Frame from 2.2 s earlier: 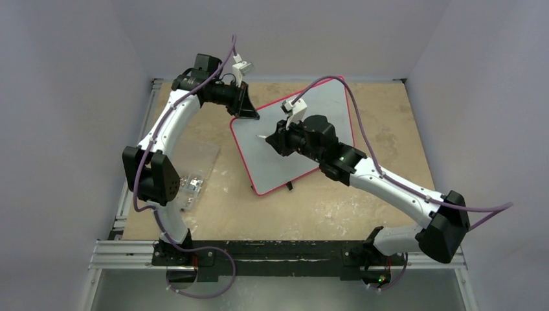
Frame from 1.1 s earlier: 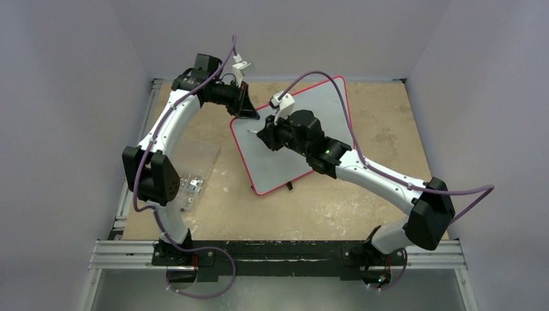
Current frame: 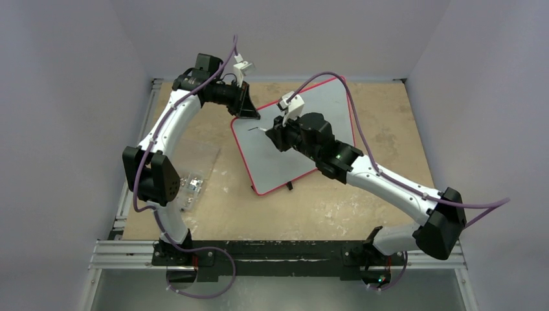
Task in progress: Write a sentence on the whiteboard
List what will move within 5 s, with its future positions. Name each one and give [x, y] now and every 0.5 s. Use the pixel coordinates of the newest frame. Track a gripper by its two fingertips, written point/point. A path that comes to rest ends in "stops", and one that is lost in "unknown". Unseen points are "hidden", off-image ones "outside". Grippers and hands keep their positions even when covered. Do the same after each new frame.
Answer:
white marker pen: [268, 131] [261, 135] [260, 135] [262, 138] [268, 151] [266, 146] [263, 141] [264, 142] [264, 141] [271, 140] [278, 138]
robot's right gripper: [267, 131]/[269, 130] [261, 135]/[263, 134] [261, 132]/[263, 131] [262, 136]/[263, 135] [268, 151]/[270, 150] [262, 150]/[264, 149] [263, 139]/[265, 138] [263, 140]/[265, 139] [266, 139]/[267, 138] [272, 135]/[274, 134] [278, 137]/[280, 136]

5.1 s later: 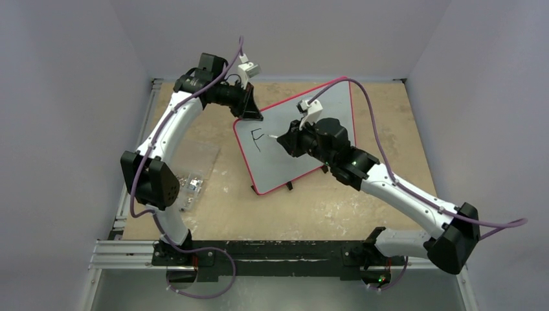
white marker pen: [279, 138] [285, 141] [285, 142] [283, 142] [282, 141] [279, 141] [276, 143] [274, 146] [273, 149] [275, 150] [277, 147]
robot's right gripper: [279, 137]/[281, 137] [286, 144]/[288, 143] [286, 141]/[288, 140] [284, 142]/[286, 141] [283, 141]/[285, 139] [281, 139]/[283, 138] [278, 143]/[280, 142] [276, 144]/[277, 143] [273, 147]/[275, 145] [276, 150]/[278, 148] [278, 145]/[280, 144]

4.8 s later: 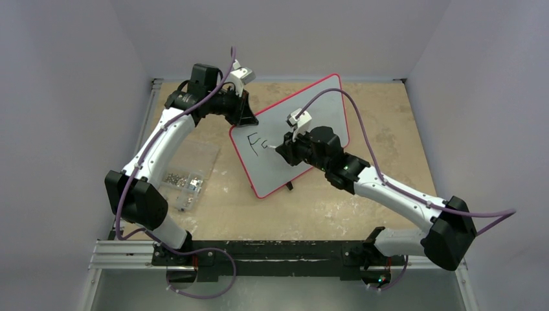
white marker pen: [277, 149] [277, 143] [278, 144] [280, 146] [282, 142] [282, 140] [281, 138] [285, 146] [281, 135] stops
robot's right gripper: [278, 147]/[280, 146] [278, 141]/[280, 140] [278, 142]/[280, 141] [281, 147]/[282, 145] [283, 141]/[285, 140] [282, 139]/[284, 138] [281, 137]/[283, 136] [284, 144]/[286, 143] [282, 135]/[284, 134] [277, 132]/[279, 131] [278, 132]/[280, 131]

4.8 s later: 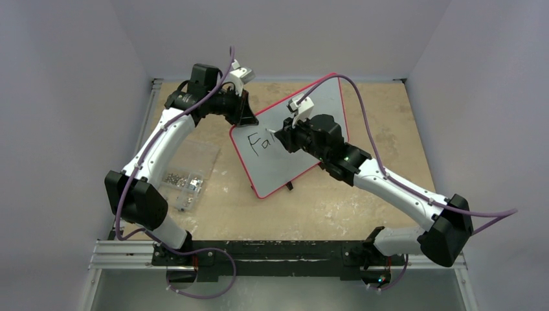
white marker pen: [276, 133] [281, 132] [286, 131] [284, 132] [285, 132] [286, 131] [286, 129] [286, 129] [289, 135] [292, 139] [294, 136]
robot's right gripper: [277, 132]/[279, 131] [280, 132]/[282, 131] [286, 129]/[288, 128] [285, 132]/[287, 131] [285, 131]/[288, 130] [290, 129]/[292, 128] [286, 127]/[288, 126] [285, 126]/[287, 125] [290, 136]/[292, 135] [292, 138]/[294, 137] [294, 134]/[296, 133]

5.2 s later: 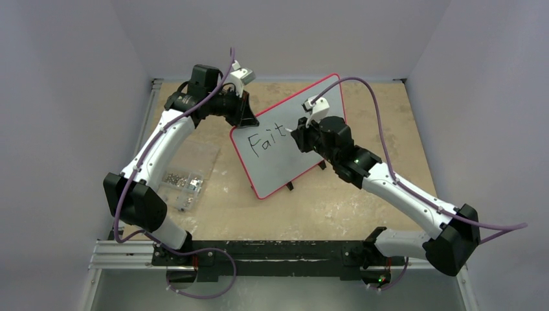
white marker pen: [293, 133] [296, 125] [293, 119] [297, 133] [297, 134] [297, 128] [301, 129] [305, 134] [308, 133] [314, 127] [317, 110]
robot's right gripper: [293, 131]/[296, 131] [297, 123]/[299, 122] [294, 118]/[297, 117] [298, 133]/[300, 132] [298, 136]/[300, 136] [297, 122]/[299, 122] [301, 124]/[303, 124] [303, 133]/[305, 133] [308, 130]/[311, 130] [316, 127]/[318, 126] [316, 107]/[318, 107]

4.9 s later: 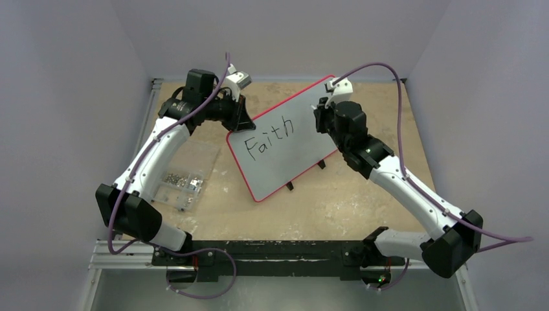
white marker pen: [317, 111] [314, 102] [309, 109] [311, 126] [312, 132] [307, 119] [307, 113] [312, 111] [317, 109] [320, 115] [322, 117]
robot's right gripper: [317, 110]/[319, 109] [313, 99]/[315, 99] [308, 108]/[310, 108] [310, 124]/[312, 124] [310, 132]/[313, 131] [307, 118]/[309, 117] [305, 113]/[308, 113] [311, 111]/[314, 110] [317, 107]/[319, 107] [319, 115]/[321, 115] [322, 114]/[324, 114]

